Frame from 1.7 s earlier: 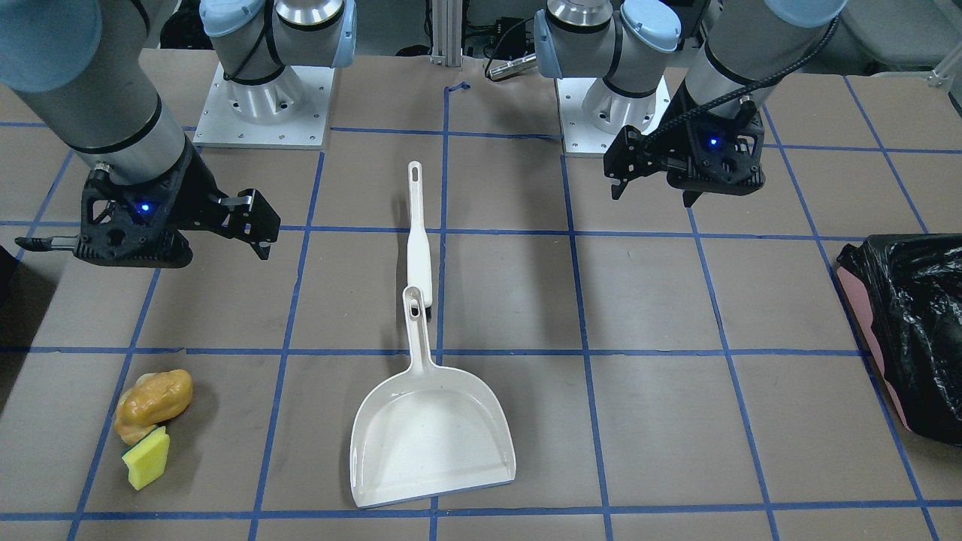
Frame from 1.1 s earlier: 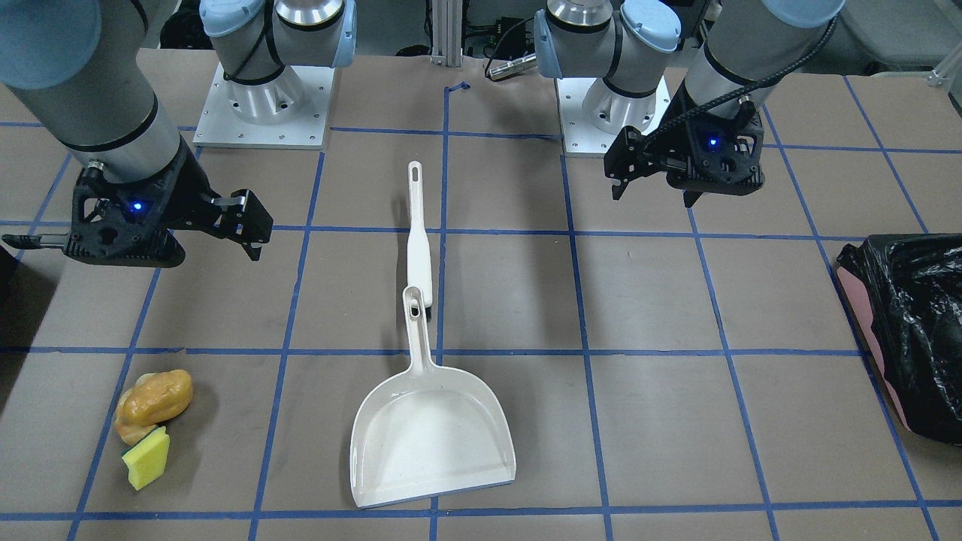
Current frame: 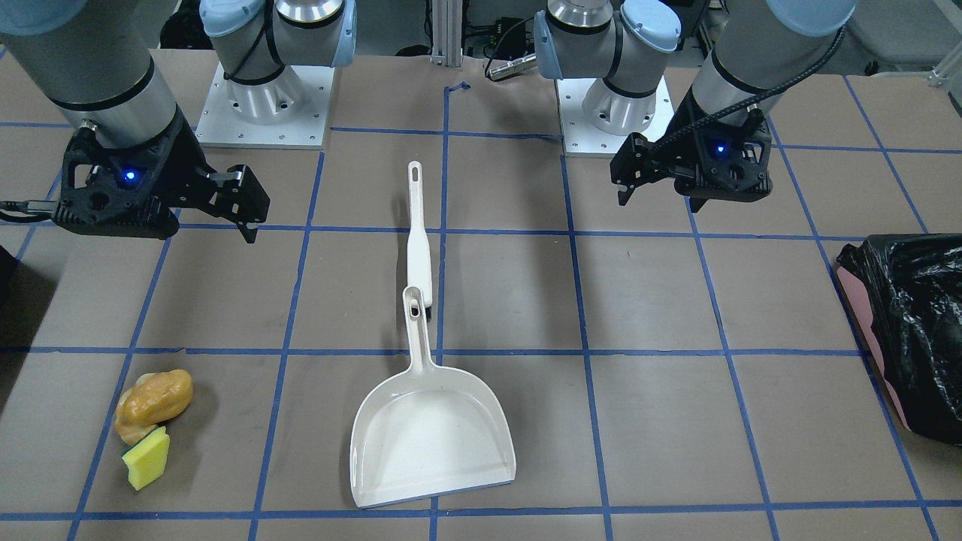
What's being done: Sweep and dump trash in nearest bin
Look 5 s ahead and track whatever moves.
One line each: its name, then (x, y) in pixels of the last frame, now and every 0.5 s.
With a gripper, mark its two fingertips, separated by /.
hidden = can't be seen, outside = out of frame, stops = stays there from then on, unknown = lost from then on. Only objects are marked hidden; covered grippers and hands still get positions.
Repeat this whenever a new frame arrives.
white dustpan: (430, 425) (430, 425) (430, 425) (430, 425) (430, 425) (430, 425) (430, 425) (430, 425) (432, 426) (435, 428) (411, 446)
robot's left gripper: (688, 208)/(623, 202) (691, 209)/(627, 204) (691, 208)/(628, 204) (674, 205)/(614, 201) (641, 199)/(584, 196) (598, 186)/(544, 182) (569, 190)/(515, 183) (540, 198)/(488, 192) (511, 194)/(459, 187) (494, 192)/(443, 187) (477, 191)/(427, 184)
robot's right gripper: (252, 238)/(173, 235) (264, 249)/(187, 243) (324, 299)/(249, 297) (408, 339)/(340, 342) (446, 334)/(387, 342) (440, 308)/(385, 317) (442, 315)/(391, 324) (439, 321)/(399, 328) (433, 323)/(406, 328) (430, 324)/(410, 328) (405, 338)/(383, 342)

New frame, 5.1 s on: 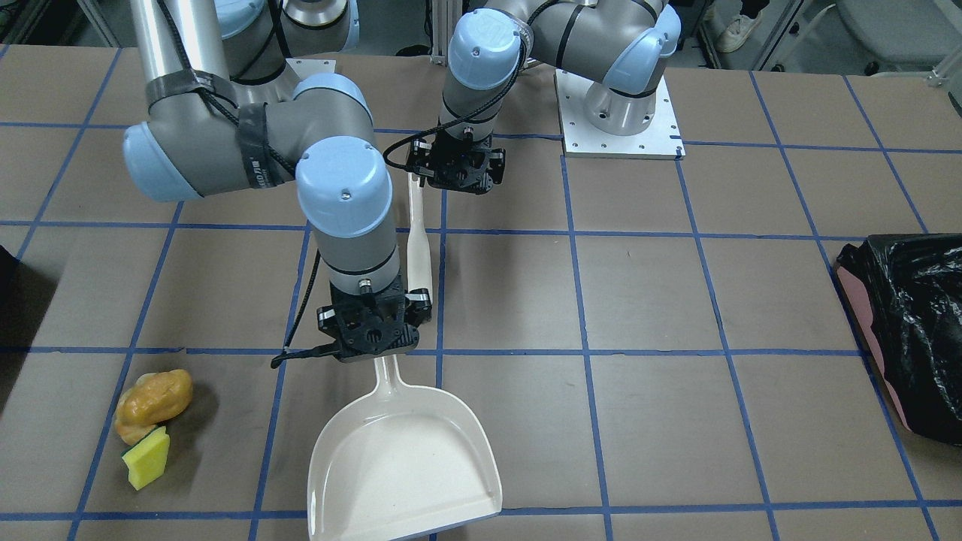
white dustpan: (403, 452) (283, 446) (198, 427) (135, 402) (72, 376) (44, 373) (29, 376) (37, 391) (45, 397) (54, 395) (63, 392)
white hand brush: (419, 251) (419, 251) (415, 251) (409, 252) (402, 252) (390, 256) (372, 272) (329, 333) (302, 384) (287, 415) (274, 431)
robot's left gripper: (474, 191)/(424, 184) (458, 195)/(409, 188) (442, 193)/(399, 187) (433, 193)/(396, 189) (419, 195)/(404, 193) (413, 196)/(398, 194) (384, 208)/(368, 206) (344, 251)/(327, 250) (314, 310)/(296, 310) (294, 353)/(275, 354) (279, 375)/(260, 378)
robot's right gripper: (389, 341)/(366, 346) (277, 327)/(250, 333) (162, 316)/(133, 329) (43, 310)/(14, 327) outside outside outside outside outside outside outside

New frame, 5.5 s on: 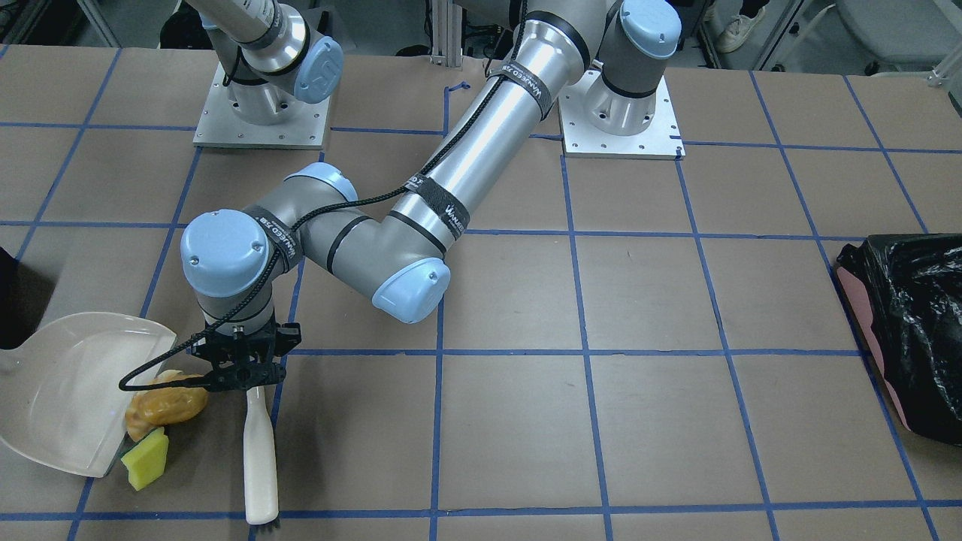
white hand brush: (260, 446) (231, 434) (202, 423) (172, 411) (131, 377) (91, 346) (125, 397) (158, 449) (169, 468) (175, 479) (186, 476)
golden brown potato: (167, 403) (158, 402) (150, 401) (142, 400) (120, 395) (99, 391) (103, 384) (107, 378) stops
pale curved croissant: (150, 407) (140, 411) (129, 414) (119, 418) (106, 425) (93, 433) (102, 429) (111, 425) stops
yellow sponge piece: (146, 457) (144, 457) (142, 458) (140, 458) (121, 469) (103, 479) (114, 476) (126, 472) (131, 474) stops
robot's left gripper: (259, 358)/(241, 360) (243, 341)/(224, 343) (226, 348)/(207, 349) (203, 338)/(184, 337) (164, 309)/(145, 306) (135, 270)/(116, 267) (174, 303)/(154, 299) (220, 370)/(203, 366) (241, 415)/(223, 411) (233, 421)/(216, 418) (223, 411)/(205, 407)

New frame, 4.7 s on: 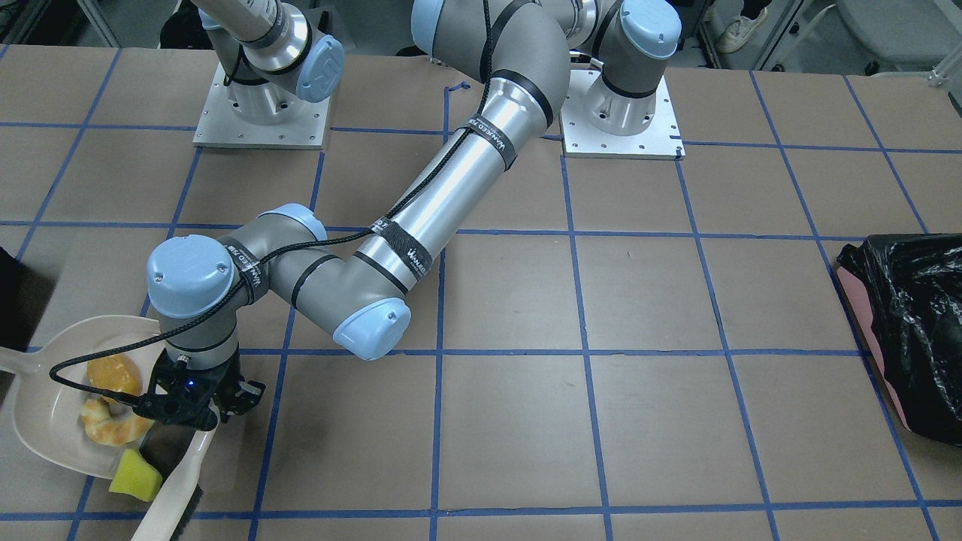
white dustpan: (87, 392) (87, 393) (87, 394) (84, 398) (84, 400) (88, 402) (91, 403) (95, 405) (99, 407) (103, 409) (96, 416)
white hand brush: (177, 484) (192, 471) (205, 457) (186, 442) (165, 423) (142, 400) (118, 377) (132, 370) (207, 393) (283, 415) (406, 419)
pale curved croissant: (116, 424) (117, 425) (117, 425) (115, 428) (112, 428) (106, 425) (100, 421) (97, 420) (98, 421) (99, 422) (92, 426)
yellow sponge piece: (135, 476) (135, 476) (135, 476) (130, 477) (129, 472) (132, 458) (135, 443) (138, 435) (140, 438) (142, 441) (122, 450)
robot's left gripper: (227, 419)/(209, 415) (233, 401)/(215, 397) (272, 387)/(257, 382) (264, 381)/(249, 375) (230, 361)/(214, 354) (185, 312)/(169, 307) (159, 270)/(141, 264) (178, 281)/(160, 274) (239, 305)/(222, 299) (330, 331)/(313, 326) (443, 330)/(424, 327)
robot's right gripper: outside outside outside outside outside outside outside outside (8, 354)/outside (13, 355)/outside (27, 355)/(9, 375)

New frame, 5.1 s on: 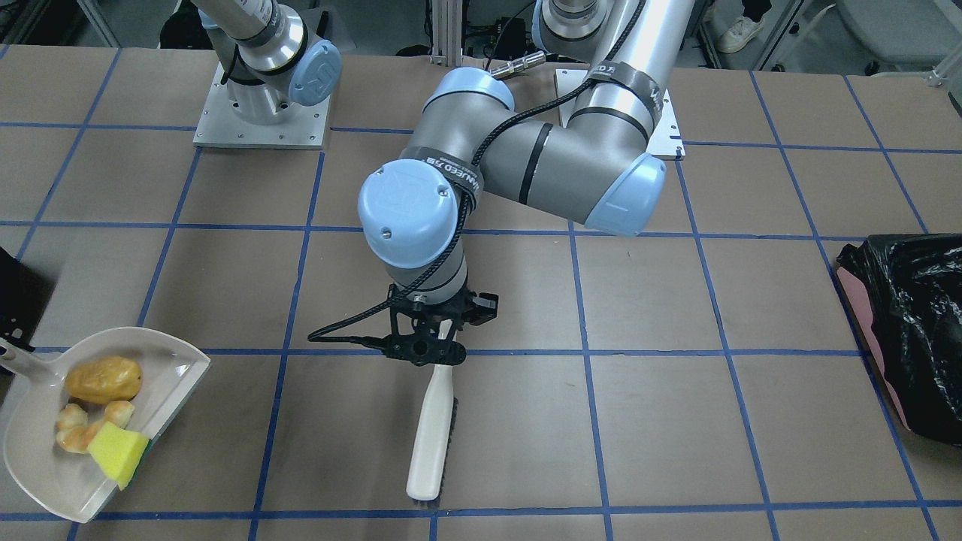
white dustpan: (95, 418) (50, 409) (17, 398) (3, 385) hidden hidden hidden hidden hidden hidden hidden
white hand brush: (434, 419) (468, 365) (481, 318) (453, 285) (450, 277) (447, 270) (444, 263) stops
golden brown potato: (104, 379) (60, 381) (24, 381) (4, 373) hidden hidden hidden hidden hidden hidden hidden
pale curved croissant: (90, 427) (43, 429) (12, 430) hidden hidden hidden hidden hidden hidden hidden hidden
yellow sponge piece: (117, 452) (46, 460) (0, 466) hidden hidden hidden hidden hidden hidden hidden hidden
robot's left gripper: (459, 324)/(441, 322) (498, 287)/(482, 287) (488, 244)/(473, 244) (463, 216)/(449, 215) (454, 209)/(439, 208) (456, 206)/(442, 205) (463, 208)/(435, 206) (472, 209)/(421, 206) (534, 249)/(473, 252) (616, 275)/(553, 274) (617, 253)/(554, 252)
robot's right gripper: (27, 353)/(9, 373) (11, 346)/outside outside outside outside outside outside outside outside outside outside

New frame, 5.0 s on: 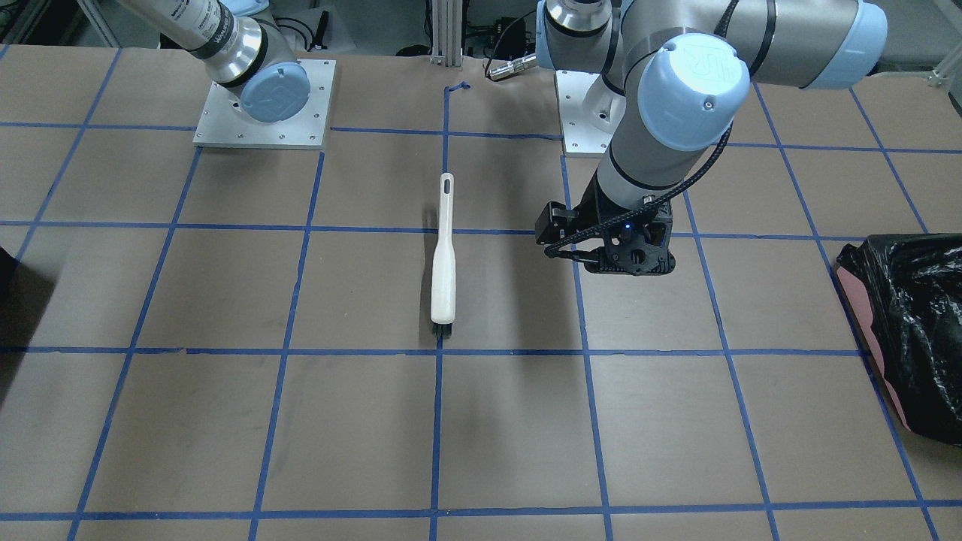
white dustpan: hidden hidden hidden hidden hidden hidden (3, 424) (150, 443) (309, 464) (363, 454) (417, 444)
robot's left gripper: (617, 254)/(554, 253) (614, 248)/(552, 247) (612, 248)/(550, 246) (629, 243)/(564, 234) (669, 229)/(601, 215) (680, 229)/(611, 217) (698, 227)/(629, 217) stops
robot's right gripper: outside outside outside outside outside outside outside (65, 370)/(31, 385) (289, 350)/(263, 357) (399, 339)/(376, 342) (431, 337)/(410, 339)

